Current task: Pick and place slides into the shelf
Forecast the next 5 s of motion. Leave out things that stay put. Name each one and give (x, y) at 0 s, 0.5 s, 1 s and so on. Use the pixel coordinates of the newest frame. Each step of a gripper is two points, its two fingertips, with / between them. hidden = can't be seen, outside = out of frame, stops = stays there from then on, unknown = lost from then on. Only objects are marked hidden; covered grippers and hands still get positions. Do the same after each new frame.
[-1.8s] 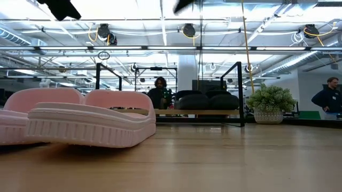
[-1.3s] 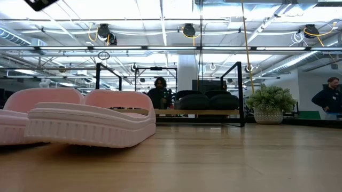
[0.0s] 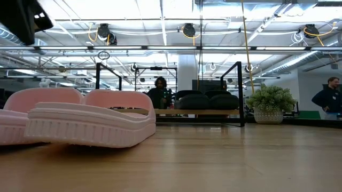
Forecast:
pink slide sandal: (94, 119) (94, 119) (94, 119) (94, 119) (120, 111) (145, 103) (140, 56) (142, 50) (152, 81) (157, 90) (158, 96)
robot's left gripper: (27, 44)/(24, 43) (25, 48)/(23, 48) (30, 46)/(29, 45) (31, 47)/(29, 46) (30, 48)/(29, 47) (32, 48)/(31, 47) (35, 48)/(33, 47) (39, 47)/(38, 47) (49, 40)/(48, 40) (51, 42)/(51, 42) (51, 42)/(51, 42)
robot's right gripper: outside (126, 41)/(130, 45) (121, 69)/(127, 70) (131, 97)/(137, 94) (132, 116)/(139, 111) (143, 108)/(144, 106) (144, 60)/(144, 60) (150, 53)/(150, 53) (158, 78)/(158, 78) (164, 87)/(164, 87) (166, 91)/(166, 91)

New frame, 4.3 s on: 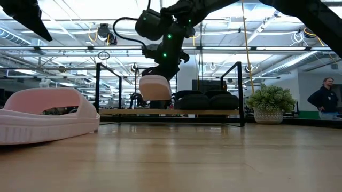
pink slide sandal: (156, 87) (158, 95) (159, 97) (159, 98) stops
robot's left gripper: (50, 42)/(50, 41) (51, 42)/(51, 42) (54, 40)/(54, 40) (54, 40)/(54, 40) (54, 41)/(54, 40) (54, 41)/(54, 40) (54, 41)/(54, 40) (54, 40)/(54, 40) (56, 37)/(55, 36) (5, 49)/(2, 47) (29, 24)/(26, 21)
robot's right gripper: (162, 84)/(162, 84) (165, 90)/(165, 90) (166, 92)/(166, 92) (169, 97)/(169, 97) (165, 100)/(167, 98) (162, 103)/(167, 99) (161, 104)/(167, 99) (157, 94)/(165, 90) (150, 53)/(159, 52) outside/(161, 5) (166, 18)/(171, 21)

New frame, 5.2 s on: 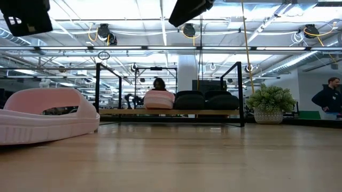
robot's left gripper: (48, 30)/(47, 27) (50, 41)/(48, 21) (33, 45)/(26, 34) (35, 27)/(27, 8) outside (31, 41)/(19, 36) (29, 58)/(18, 59) (26, 46)/(12, 45) (48, 56)/(41, 57) (44, 77)/(37, 80) (48, 81)/(42, 85)

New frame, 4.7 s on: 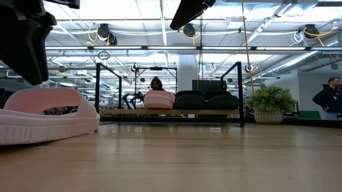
pink slide sandal: (45, 117) (45, 117) (45, 117) (45, 115) (45, 112) (55, 102) (81, 79) (107, 55) (126, 53) (127, 70) (127, 88)
robot's left gripper: (44, 81)/(37, 85) (54, 80)/(49, 84) (57, 82)/(51, 86) (55, 93)/(50, 98) (63, 100)/(59, 107) (63, 102)/(63, 102) (92, 35)/(92, 35) (122, 34)/(122, 34) (134, 57)/(134, 57) (135, 72)/(135, 72) (134, 88)/(134, 88)
robot's right gripper: (169, 26)/(172, 27) (169, 26)/(172, 27) (169, 26)/(172, 27) (169, 26)/(172, 27) (169, 26)/(172, 26) (169, 25)/(172, 26) (167, 24)/(171, 25) (177, 9)/(182, 7) outside (195, 1)/outside (195, 3)/(201, 1)

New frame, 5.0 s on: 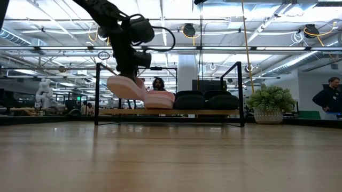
pink slide sandal: (127, 88) (128, 88) (127, 93) (128, 93) (128, 97) (128, 98) stops
robot's left gripper: (134, 88)/(134, 88) (135, 89)/(135, 89) (133, 93)/(133, 93) (135, 93)/(135, 93) (134, 97)/(134, 97) (134, 100)/(134, 101) (135, 101)/(135, 102) (133, 101)/(133, 102) (132, 101)/(132, 101) (131, 100)/(131, 102) (132, 98)/(132, 103)

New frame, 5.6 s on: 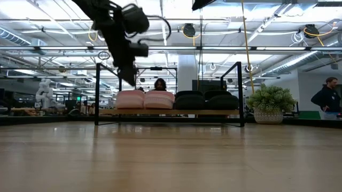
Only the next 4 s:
robot's left gripper: (133, 81)/(134, 87) (128, 13)/(132, 12) outside outside outside (74, 13)/(75, 4) (82, 30)/(83, 21) (85, 35)/(86, 26) (93, 46)/(94, 37)
robot's right gripper: (192, 9)/(198, 7) outside outside outside outside outside/(244, 2) (234, 5)/(235, 16) outside/(242, 14) (246, 15)/(246, 28)

